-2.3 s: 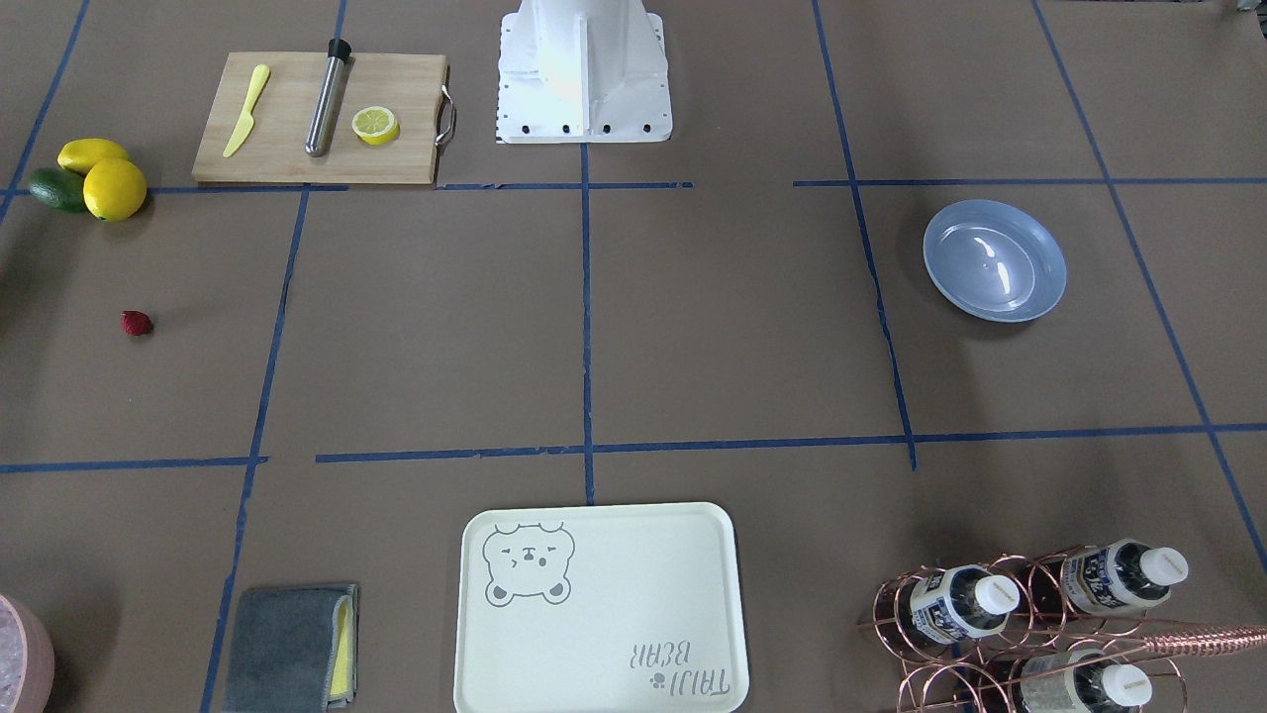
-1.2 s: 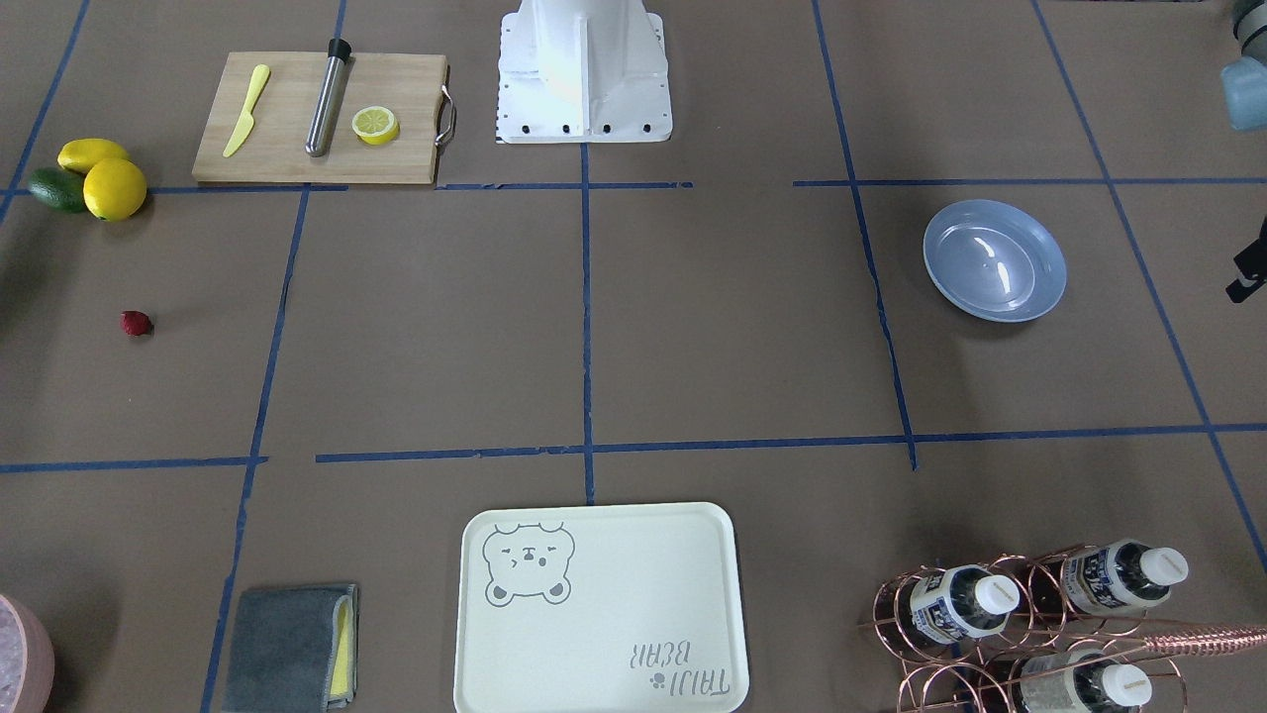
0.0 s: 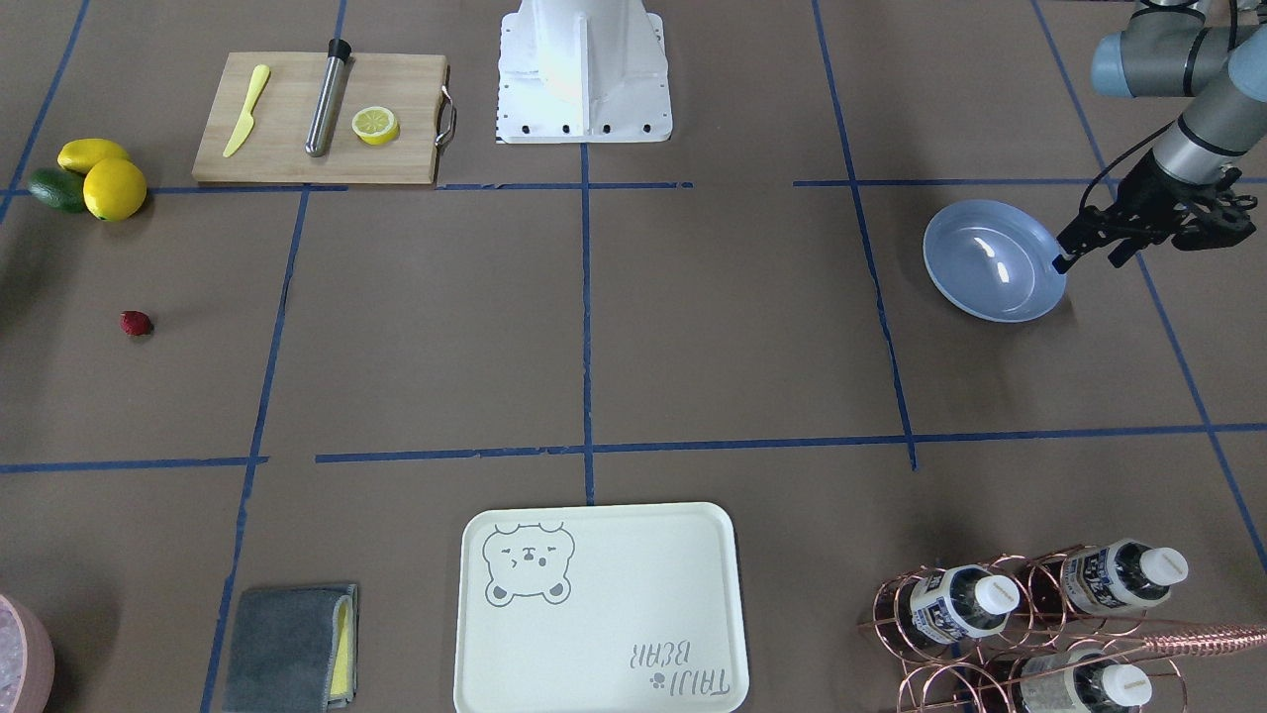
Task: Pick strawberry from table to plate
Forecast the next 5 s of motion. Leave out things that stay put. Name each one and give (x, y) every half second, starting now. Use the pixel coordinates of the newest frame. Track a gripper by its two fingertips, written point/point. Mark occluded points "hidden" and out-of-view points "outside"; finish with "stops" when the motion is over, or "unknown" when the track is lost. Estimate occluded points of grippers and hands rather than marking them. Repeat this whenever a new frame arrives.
blue plate: (994, 259) (993, 264) (992, 269) (989, 274) (965, 284) (903, 305) (763, 326) (682, 324) (638, 320) (595, 316) (586, 315)
robot's left gripper: (1112, 264)/(1059, 268) (1089, 264)/(1038, 267) (1065, 269)/(1046, 270) (1050, 262)/(1047, 262) (1046, 255)/(1044, 254) (996, 303)/(994, 302) (835, 307)/(831, 308) (726, 289)/(723, 290) (670, 287)/(667, 288) (668, 284)/(653, 285) (726, 288)/(662, 289)
robot's right gripper: outside outside outside outside outside outside (87, 320)/(4, 322) (127, 308)/(48, 311) (143, 307)/(66, 310) stops

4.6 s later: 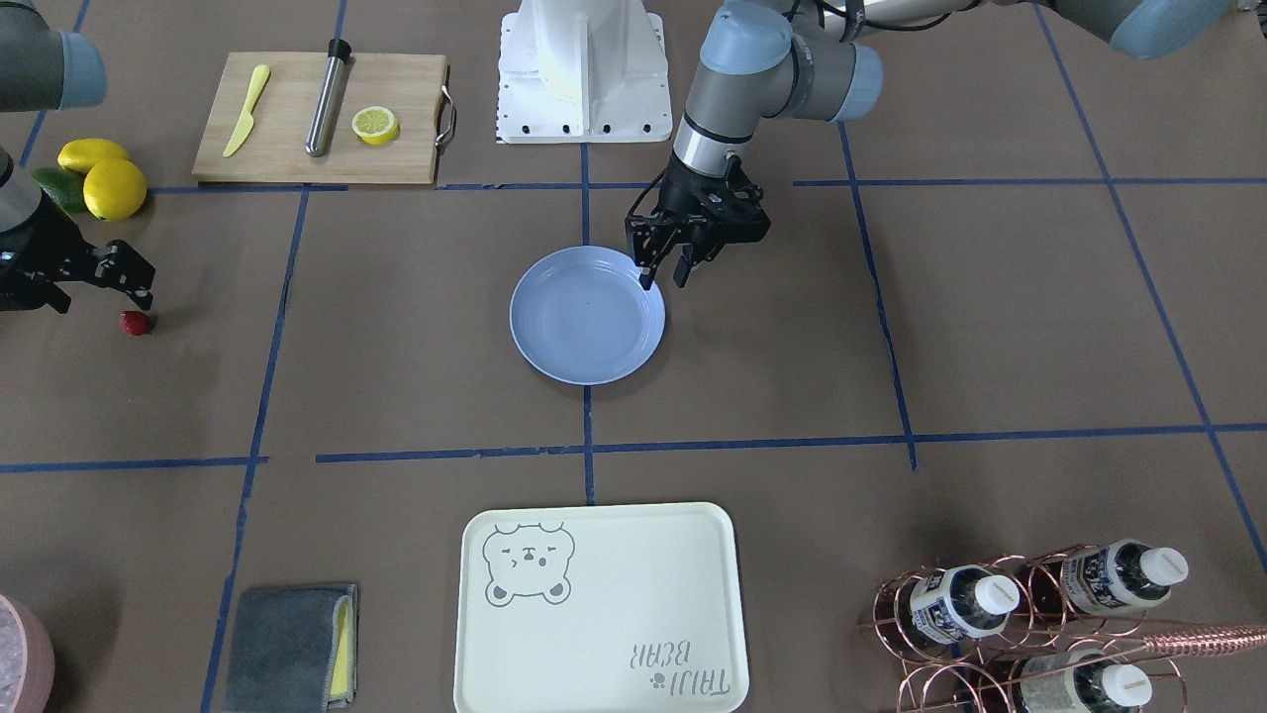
red strawberry: (137, 323) (137, 323) (137, 323) (137, 323) (137, 323) (137, 323) (137, 323) (183, 312) (231, 300) (412, 273) (516, 300)
robot's left gripper: (679, 283)/(649, 285) (737, 290)/(671, 291) (769, 293)/(701, 293) (783, 289)/(715, 289) (786, 288)/(717, 289) (787, 289)/(718, 289) (788, 289)/(719, 289) (825, 302)/(755, 304) (981, 345)/(898, 343) (1167, 362)/(1072, 357) outside/(1192, 339)
robot's right gripper: (145, 307)/(67, 310) (152, 312)/(77, 316) (174, 327)/(100, 333) (173, 330)/(99, 336) (170, 326)/(102, 331) (166, 323)/(107, 328) (157, 328)/(122, 330) (163, 313)/(136, 316) (242, 301)/(214, 306) (436, 274)/(409, 278) (555, 296)/(529, 298)

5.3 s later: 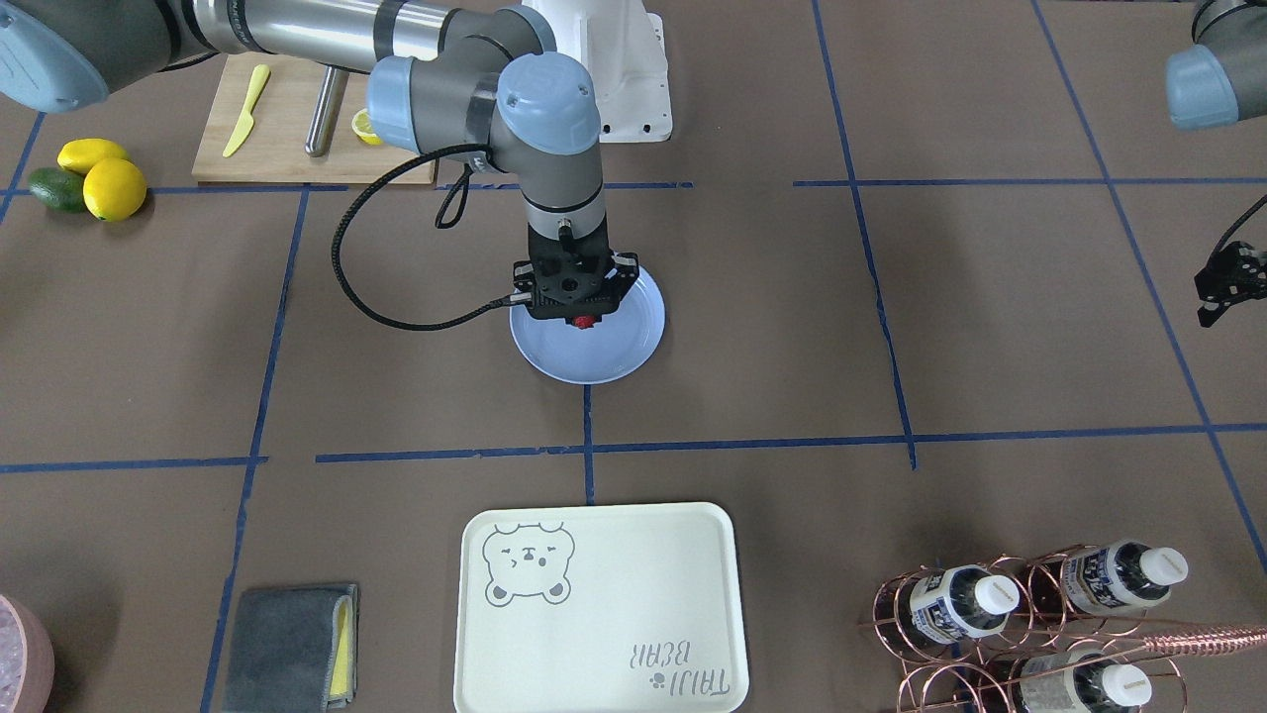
robot's left gripper: outside/(1206, 320) outside/(1216, 309) outside/(1219, 309) outside/(1221, 311) outside/(1222, 311) outside/(1231, 300) outside/(1258, 290) outside/(1265, 290) outside outside outside
robot's right gripper: (597, 320)/(572, 322) (609, 328)/(585, 330) (600, 322)/(577, 323) (607, 318)/(566, 321) (610, 301)/(538, 302) (442, 301)/(355, 306) (178, 324)/(75, 340) outside outside outside outside

